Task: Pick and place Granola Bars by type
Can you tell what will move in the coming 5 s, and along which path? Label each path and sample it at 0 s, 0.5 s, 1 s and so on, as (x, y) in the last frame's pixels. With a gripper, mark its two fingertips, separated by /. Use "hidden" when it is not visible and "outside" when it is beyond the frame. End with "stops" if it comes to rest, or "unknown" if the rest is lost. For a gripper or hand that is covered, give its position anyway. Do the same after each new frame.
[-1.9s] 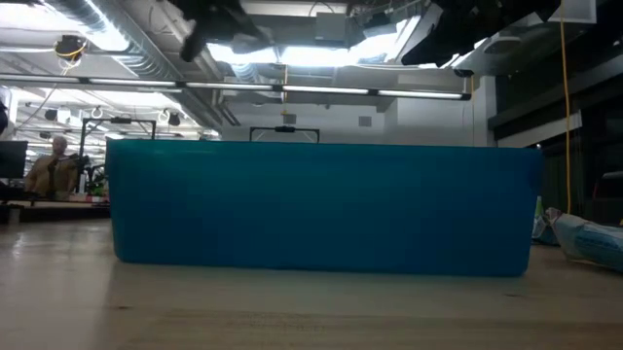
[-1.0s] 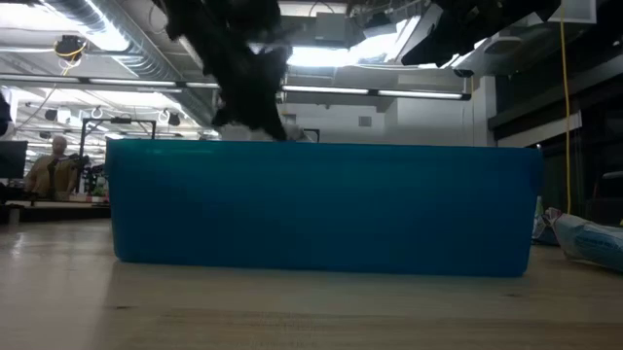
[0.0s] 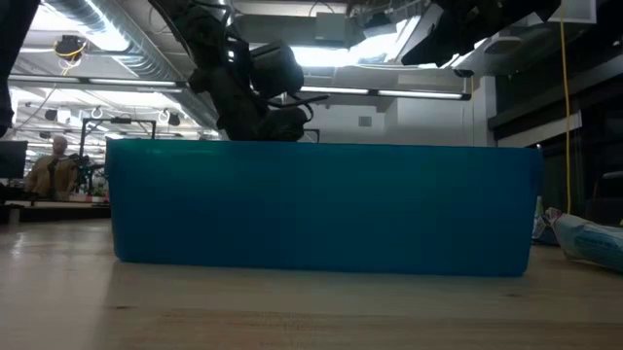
robot's left gripper: (282, 206)/(285, 204) (294, 146)/(300, 139) (215, 101)/(220, 95) (193, 131)/(199, 122) (196, 174)/(203, 168) (204, 202)/(211, 197) (207, 218)/(215, 214) (208, 215)/(208, 215) (207, 173)/(207, 173) (196, 150)/(196, 150) (198, 146)/(198, 146)

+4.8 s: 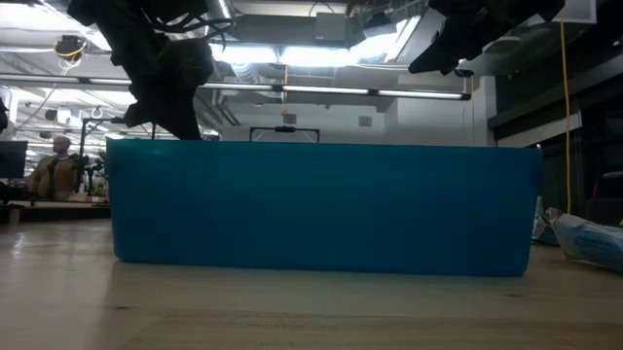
dark-ended granola bar: hidden hidden (239, 31) (253, 4) (262, 24) (266, 65) hidden hidden hidden hidden hidden
robot's left gripper: (198, 146)/(198, 146) (200, 144)/(200, 144) (266, 24)/(266, 24) outside outside (278, 56)/(278, 56) (277, 147)/(277, 147) (248, 187)/(248, 186) (248, 162)/(240, 154) (261, 83)/(265, 80) (207, 61)/(215, 63)
robot's right gripper: (411, 68)/(410, 70) (411, 68)/(410, 70) (411, 68)/(410, 70) (411, 68)/(410, 70) (411, 68)/(410, 70) (405, 60)/(403, 61) (404, 59)/(403, 60) (422, 82)/(421, 84) (427, 86)/(426, 89) (436, 108)/(437, 111) (472, 141)/(492, 151)

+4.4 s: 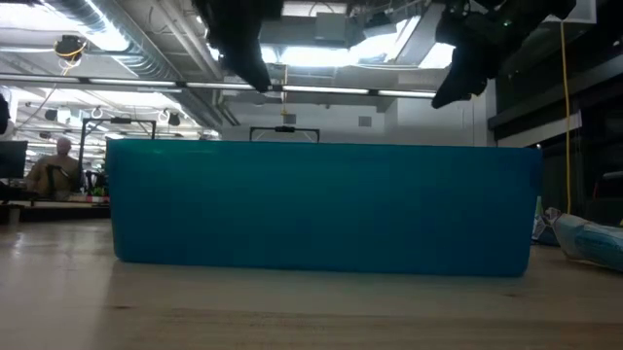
light blue granola bar: (543, 229) (543, 229) (543, 229) (543, 229) (536, 227) (510, 191) (469, 120) (426, 65) (401, 54) (401, 108) hidden
robot's left gripper: (266, 93)/(267, 88) (216, 59)/(224, 61) (218, 65)/(223, 65) (227, 60)/(233, 60) (228, 61)/(233, 60) (228, 61)/(233, 60) stops
robot's right gripper: (433, 105)/(433, 107) (467, 135)/(480, 145) (498, 173)/(529, 177) (517, 218)/(557, 224) (531, 228)/(550, 231) (513, 217)/(514, 217) (451, 113)/(451, 114) (426, 75)/(426, 75) (365, 16)/(365, 17) (371, 78)/(371, 78) (360, 167)/(360, 167)

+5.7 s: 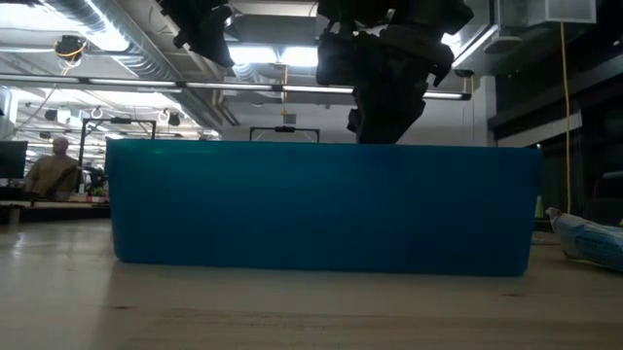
light blue granola bar: (594, 242) (594, 242) (594, 242) (594, 242) (594, 242) (594, 242) (599, 242) (592, 162) (505, 60) (419, 71) (384, 99)
robot's right gripper: (355, 176)/(354, 178) (394, 111)/(398, 120) (511, 78)/(514, 91) (549, 87)/(571, 108) (573, 156)/outside (598, 231)/outside (620, 255)/outside (616, 197)/(620, 198) (467, 41)/(468, 43) (410, 74)/(411, 74) (368, 90)/(368, 90)

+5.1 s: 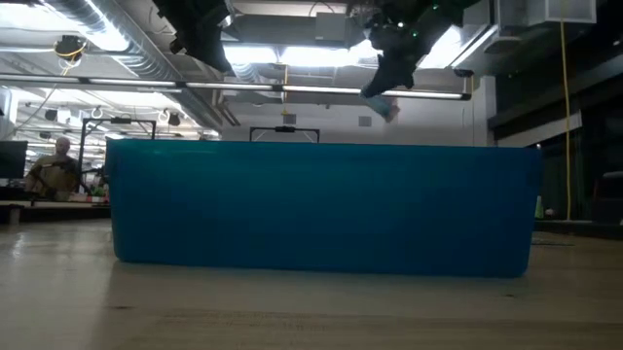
robot's right gripper: (368, 95)/(368, 95) (345, 123)/(345, 123) (347, 174)/(347, 175) (341, 185)/(341, 185) (342, 190)/(343, 190) (344, 182)/(346, 184) (372, 148)/(374, 150) (432, 132)/(438, 134) (456, 132)/(467, 137) (447, 171)/(484, 186) (452, 194)/(491, 210)

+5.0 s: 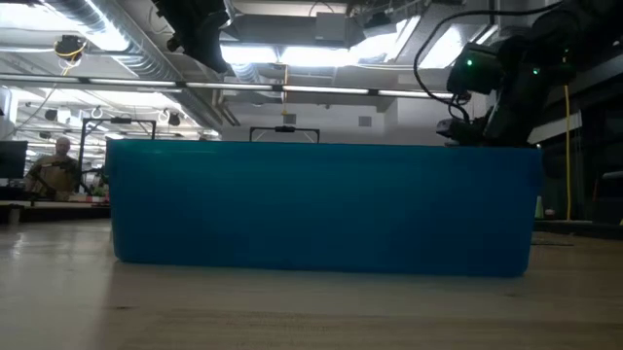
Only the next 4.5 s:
orange and white granola bar: hidden hidden hidden hidden (420, 136) (394, 124) hidden hidden hidden hidden
robot's right gripper: (452, 194)/(491, 210) (447, 222)/(482, 235) (456, 226)/(474, 233) (452, 198)/(458, 200) (424, 149)/(427, 151) (383, 121)/(385, 123) (357, 140)/(358, 141) (325, 176)/(326, 177) (327, 185)/(328, 186) (334, 161)/(341, 164)

